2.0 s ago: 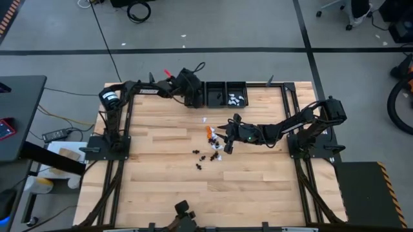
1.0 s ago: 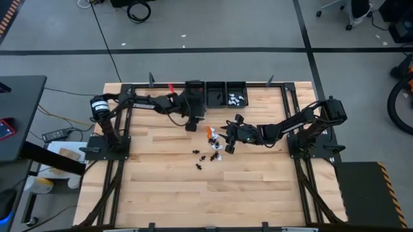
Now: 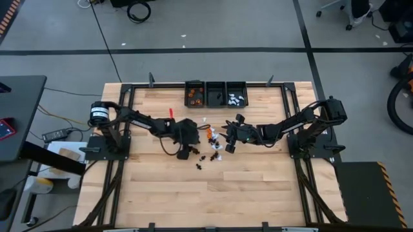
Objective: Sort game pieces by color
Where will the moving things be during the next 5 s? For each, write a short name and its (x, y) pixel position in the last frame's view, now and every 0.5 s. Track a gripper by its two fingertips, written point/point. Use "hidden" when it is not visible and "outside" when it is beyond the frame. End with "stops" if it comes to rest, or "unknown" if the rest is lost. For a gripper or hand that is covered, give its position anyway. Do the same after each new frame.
black game piece: (196, 151) (196, 151) (196, 151) (197, 151) hidden hidden hidden hidden hidden hidden (221, 102)
robot's left gripper: (199, 142)/(198, 148) (197, 144)/(196, 150) (200, 151)/(198, 157) (198, 153)/(198, 153) (208, 137)/(208, 137) (224, 107)/(224, 108) (222, 93)/(223, 94) (222, 98)/(223, 104) (216, 110)/(216, 116) (204, 139)/(202, 144) (201, 162)/(198, 167)
robot's right gripper: (220, 134)/(222, 128) (219, 134)/(222, 128) (219, 134)/(221, 127) (221, 136)/(223, 129) (227, 133)/(229, 127) (224, 136)/(225, 130) (224, 137)/(226, 130) (225, 136)/(227, 130) (227, 135)/(229, 129) stops

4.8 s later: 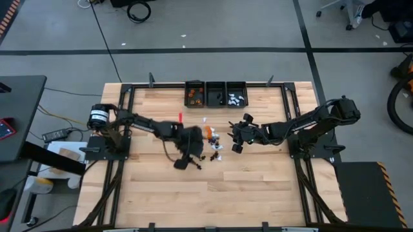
black game piece: (199, 167) (199, 167) (199, 167) (200, 166) (203, 158) (212, 129) hidden hidden hidden hidden hidden
robot's left gripper: (199, 158)/(196, 164) (200, 161)/(197, 166) (201, 164)/(199, 168) (200, 167)/(200, 168) (202, 162)/(202, 163) (214, 128)/(214, 129) (222, 96)/(222, 97) (218, 96)/(218, 97) (219, 94)/(220, 99) (217, 111)/(216, 116) (212, 124)/(211, 129)

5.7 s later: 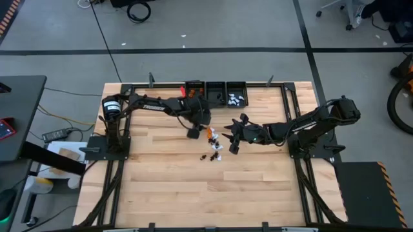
orange game piece: (208, 129) (208, 129) hidden hidden hidden hidden (206, 124) (202, 112) (198, 101) hidden hidden
robot's left gripper: (208, 123)/(207, 128) (208, 123)/(206, 129) (208, 125)/(206, 130) (207, 128)/(205, 133) (207, 129)/(205, 134) (206, 131)/(205, 132) (204, 123)/(204, 125) (200, 108)/(199, 109) (199, 96)/(199, 97) (200, 105)/(200, 105) (208, 122)/(208, 123)

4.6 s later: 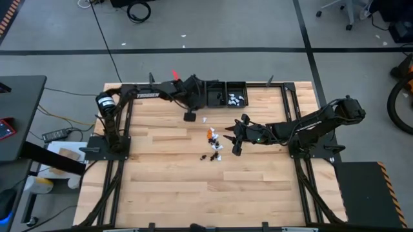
robot's left gripper: (202, 108)/(202, 108) (209, 123)/(208, 125) (210, 121)/(209, 126) (208, 119)/(208, 124) (205, 119)/(206, 123) (208, 118)/(210, 125) (207, 112)/(210, 119) (208, 116)/(210, 122) (209, 119)/(211, 125) (209, 122)/(210, 124) (208, 124)/(208, 125)

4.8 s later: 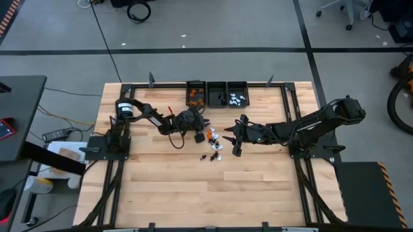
robot's left gripper: (208, 123)/(209, 124) (208, 126)/(208, 127) (220, 122)/(220, 124) (235, 109)/(235, 111) (243, 101)/(243, 103) (241, 97)/(242, 99) (240, 97)/(241, 98) (241, 97)/(242, 98) (242, 96)/(244, 100) (246, 101)/(247, 106) (226, 120)/(226, 125)
robot's right gripper: (223, 137)/(224, 130) (223, 137)/(225, 130) (232, 127)/(235, 121) (242, 121)/(246, 116) (241, 121)/(246, 116) (242, 120)/(246, 116) (242, 120)/(246, 115) (241, 120)/(246, 116) (241, 120)/(246, 116) (240, 125)/(244, 119) (231, 141)/(233, 134)

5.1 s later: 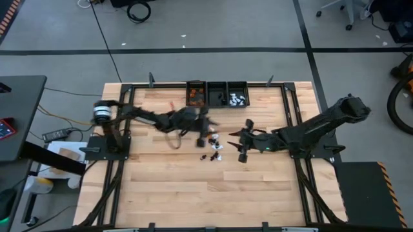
white game piece: (219, 147) (219, 147) (219, 147) (219, 148) (219, 148) (222, 143) (229, 133) hidden hidden (232, 97) hidden
robot's left gripper: (220, 125)/(219, 131) (196, 131)/(196, 137) (190, 131)/(190, 137) (183, 126)/(184, 131) (181, 126)/(182, 132) stops
robot's right gripper: (228, 142)/(230, 135) (218, 152)/(219, 145) (219, 151)/(220, 142) (218, 152)/(218, 145) (218, 150)/(218, 146) (221, 145)/(221, 141) (227, 135)/(228, 130) (231, 105)/(233, 101) (236, 95)/(239, 93) (235, 98)/(239, 95) (231, 94)/(235, 90)

